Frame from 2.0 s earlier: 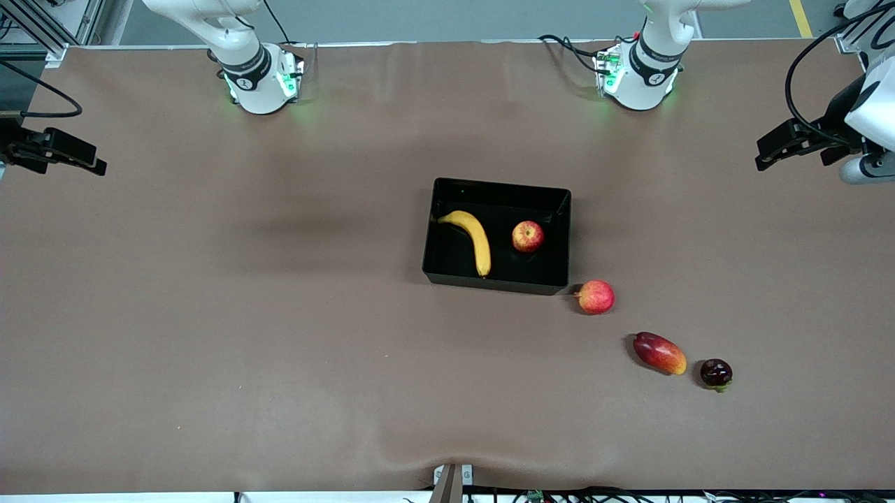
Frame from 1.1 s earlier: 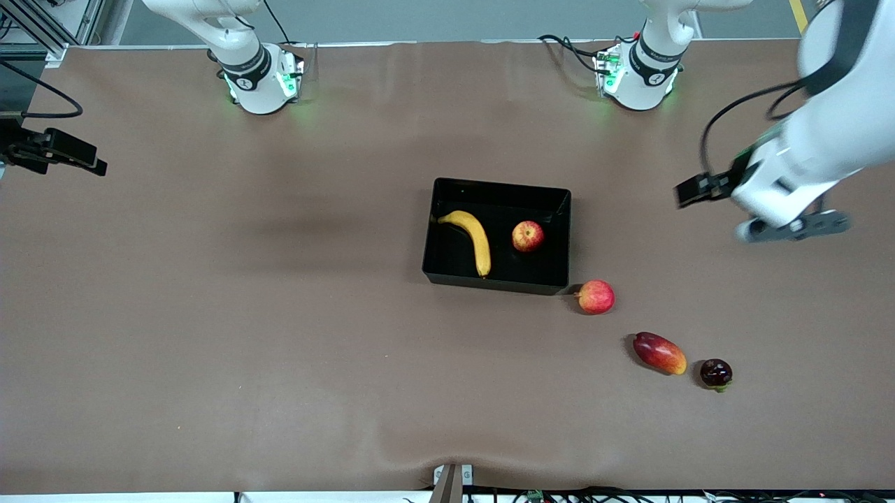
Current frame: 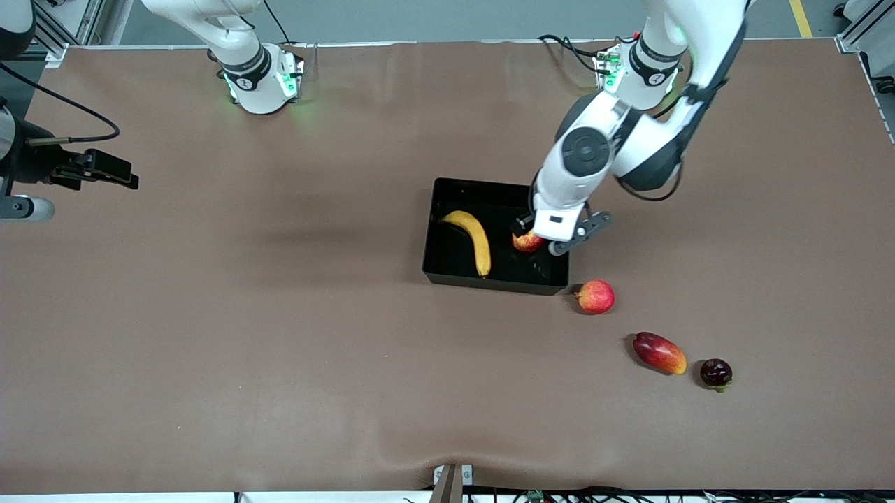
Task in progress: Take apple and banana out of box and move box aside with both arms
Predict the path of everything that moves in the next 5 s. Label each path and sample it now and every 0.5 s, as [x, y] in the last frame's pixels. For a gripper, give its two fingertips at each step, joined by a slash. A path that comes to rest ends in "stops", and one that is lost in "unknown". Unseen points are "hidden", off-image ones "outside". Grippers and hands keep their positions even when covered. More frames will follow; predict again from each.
red-yellow apple: [527, 236] hidden hidden [558, 270] [612, 281] [685, 297] [708, 304] stops
robot's left gripper: [522, 231]/[555, 210] [514, 242]/[544, 221] [512, 245]/[538, 226] [517, 264]/[541, 246] [608, 301]/[636, 282] [689, 303]/[718, 288] [698, 310]/[724, 296] [693, 314]/[728, 297] [633, 296]/[672, 282] [521, 256]/[562, 255] [473, 243]/[510, 243]
robot's right gripper: [82, 184]/[135, 183] [81, 192]/[134, 190] [85, 196]/[139, 194] [84, 197]/[139, 194] [92, 195]/[147, 192] [105, 197]/[159, 193] [110, 210]/[164, 205] [148, 217]/[202, 208] [195, 232]/[246, 220] stops

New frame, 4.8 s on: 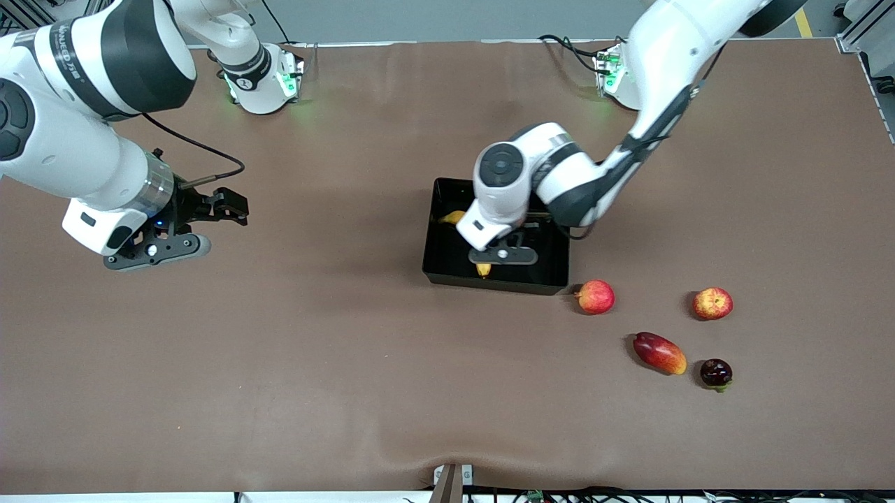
yellow banana: [473, 238] [473, 238] [473, 239] [473, 245] [499, 249] [562, 250] [651, 250] [642, 256] stops
black rectangular box: [498, 236] [498, 236] [498, 236] [499, 241] [499, 245] [499, 245] [499, 245] [499, 245] [499, 247] [498, 251] [497, 254]
robot's left gripper: [484, 241]/[523, 241] [465, 247]/[501, 246] [472, 251]/[490, 249] [471, 259]/[487, 258] [494, 260]/[511, 257] [570, 266]/[588, 260] [658, 267]/[676, 263] [654, 270]/[670, 266] [644, 275]/[663, 270] [667, 291]/[704, 280] [724, 298]/[770, 279]
robot's right gripper: [192, 232]/[243, 220] [192, 231]/[243, 220] [194, 231]/[245, 219] [195, 230]/[246, 218] [209, 228]/[259, 215] [291, 228]/[340, 218] [350, 246]/[394, 234] [403, 246]/[443, 240] [416, 244]/[453, 238] [425, 247]/[441, 245] [420, 256]/[423, 256]

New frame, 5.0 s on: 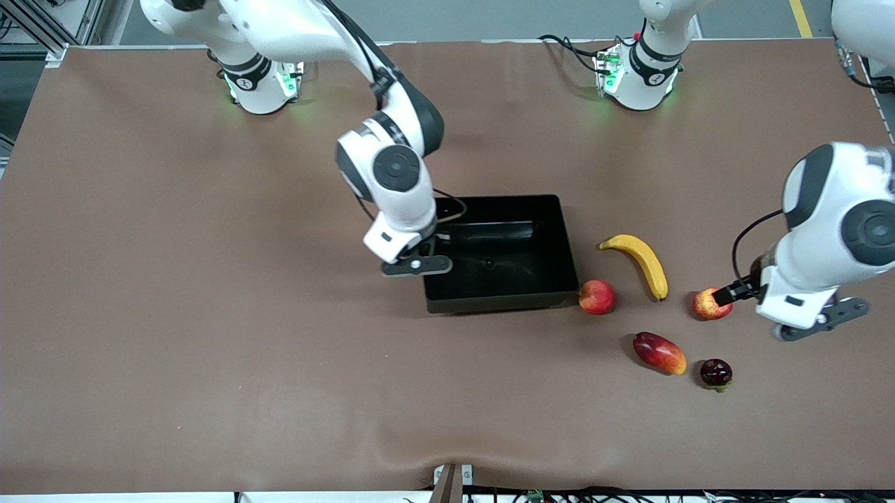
black rectangular box: [498, 254] [393, 271] [294, 276] [202, 271] [206, 297] [215, 303] stops
robot's left gripper: [724, 298]/[769, 279] [735, 270]/[789, 252] [758, 235]/[821, 222] [791, 199]/[854, 189] [788, 173]/[848, 165] [782, 166]/[842, 157] [780, 177]/[839, 168] [786, 184]/[844, 175] [782, 188]/[840, 180] [762, 187]/[820, 181] [754, 187]/[812, 180]
robot's right gripper: [421, 256]/[423, 256] [317, 268]/[319, 268] [193, 283]/[196, 283] [123, 282]/[125, 282] [130, 304]/[132, 304] [127, 311]/[141, 309] [106, 308]/[147, 299] [91, 273]/[136, 262] [124, 188]/[176, 178] [90, 174]/[144, 169] [98, 173]/[152, 168]

